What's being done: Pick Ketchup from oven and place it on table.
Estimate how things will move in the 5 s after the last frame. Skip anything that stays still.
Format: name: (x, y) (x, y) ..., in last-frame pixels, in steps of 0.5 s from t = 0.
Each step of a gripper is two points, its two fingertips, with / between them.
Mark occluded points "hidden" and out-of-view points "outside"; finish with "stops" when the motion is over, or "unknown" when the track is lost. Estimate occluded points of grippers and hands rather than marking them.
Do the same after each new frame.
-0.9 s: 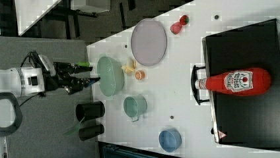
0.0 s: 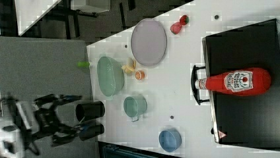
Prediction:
red ketchup bottle: (237, 82) (237, 82) (237, 82) (239, 84) (241, 86) (240, 84) (237, 78) (198, 73) (136, 68) (129, 71) (148, 79)
black robot gripper: (82, 97)/(91, 123) (138, 86)/(147, 115) (192, 75)/(199, 107) (207, 74)/(211, 103) (222, 73)/(224, 100) (228, 70)/(229, 96) (225, 66)/(227, 91) (187, 63)/(191, 87) (124, 62)/(130, 82) (118, 67)/(124, 85) (137, 75)/(144, 91)

